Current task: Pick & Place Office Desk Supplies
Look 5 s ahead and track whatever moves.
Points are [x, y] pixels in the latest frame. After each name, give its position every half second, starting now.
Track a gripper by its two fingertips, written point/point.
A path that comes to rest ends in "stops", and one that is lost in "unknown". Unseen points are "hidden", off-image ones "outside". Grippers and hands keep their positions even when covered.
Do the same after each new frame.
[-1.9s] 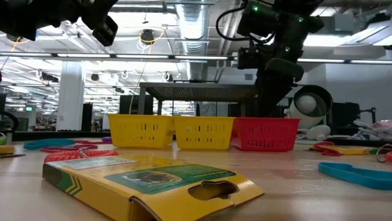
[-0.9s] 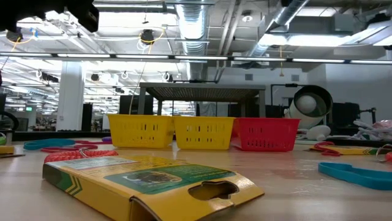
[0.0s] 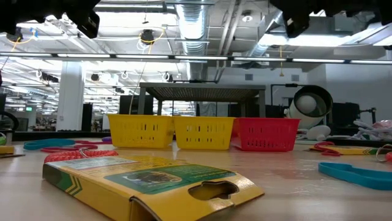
robot's right gripper: outside outside/[264, 4] outside/[264, 4] outside outside outside outside/[255, 1] outside/[244, 11] outside outside/[205, 3] outside/[179, 4]

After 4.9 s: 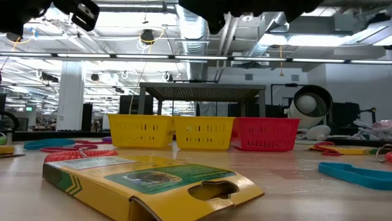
robot's left gripper: outside outside [99, 15]/outside [89, 40]/[74, 22] [115, 55]/[110, 45] [112, 60]/[115, 58] [122, 89]/[125, 87] [115, 114]/[117, 112] [108, 119]/[108, 118] [101, 133]/[102, 131] [107, 110]/[114, 107]
robot's right gripper: outside/[179, 3] outside/[183, 9] outside/[194, 10] [216, 29]/[204, 50] [216, 18]/[204, 40] [230, 31]/[215, 51] [236, 39]/[220, 57] stops

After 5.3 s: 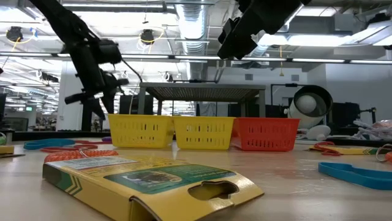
purple spiral coil keychain: [111, 140] [111, 140] [111, 140] [111, 140] [112, 140] [112, 140] [112, 140] [111, 140] [109, 138] [106, 136] [106, 121]
robot's left gripper: [105, 120]/[113, 118] [105, 133]/[112, 132] [105, 135]/[112, 133] [99, 142]/[106, 141] [104, 137]/[104, 137] [109, 134]/[114, 133] [102, 136]/[113, 133] [101, 140]/[111, 139] [98, 144]/[107, 144] [99, 145]/[99, 145] [106, 120]/[107, 120]

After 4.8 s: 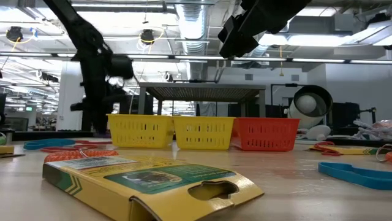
purple spiral coil keychain: [104, 135] [108, 101] [118, 66] [129, 51] [145, 42] [154, 37] [158, 34] [160, 34] [160, 33] [158, 31] [157, 40]
robot's left gripper: [104, 134]/[104, 134] [103, 101]/[104, 101] [117, 69]/[118, 68] [133, 49]/[133, 48] [145, 46]/[145, 46] [154, 40]/[154, 39] [159, 35]/[159, 35] [159, 33]/[159, 32] [159, 31]/[159, 31] [157, 19]/[156, 15] outside
robot's right gripper: [240, 38]/[223, 56] [232, 43]/[218, 60] [185, 15]/[180, 32] [155, 36]/[159, 50] [151, 13]/[155, 27] [157, 24]/[162, 35] [157, 22]/[162, 34] [158, 28]/[161, 33] [160, 33]/[161, 34] [161, 34]/[161, 34] [160, 31]/[160, 31]

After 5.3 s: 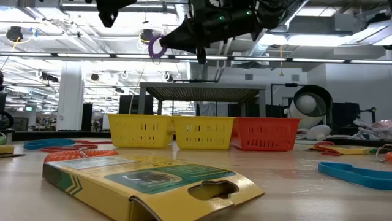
purple spiral coil keychain: [157, 47] [151, 70] [145, 93] [141, 118] [140, 139] stops
robot's left gripper: [136, 0]/outside outside [133, 0]/outside [132, 2]/outside [130, 1]/outside [119, 22]/[111, 4] [111, 46]/[106, 31] [99, 79]/[101, 74] [97, 99]/[102, 96] [80, 119]/[85, 119] [81, 119]/[86, 119]
robot's right gripper: [161, 43]/[161, 43] [151, 86]/[151, 86] [144, 98]/[144, 98] [144, 91]/[146, 95] [138, 26]/[139, 40] outside/[167, 5] outside outside outside outside outside

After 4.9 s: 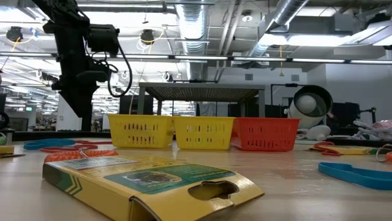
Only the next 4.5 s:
red rubber band: [93, 142] [93, 142] [93, 142] [93, 142] [93, 142] [93, 142] [92, 140] [91, 127] [102, 104] [102, 82]
robot's left gripper: [82, 117]/[87, 117] [76, 128]/[82, 128] [73, 136]/[78, 137] [73, 140]/[78, 142] [71, 141]/[76, 143] [72, 142]/[74, 143] [70, 139]/[70, 139] [88, 110]/[88, 110] [101, 84]/[101, 84] [104, 63]/[104, 63]

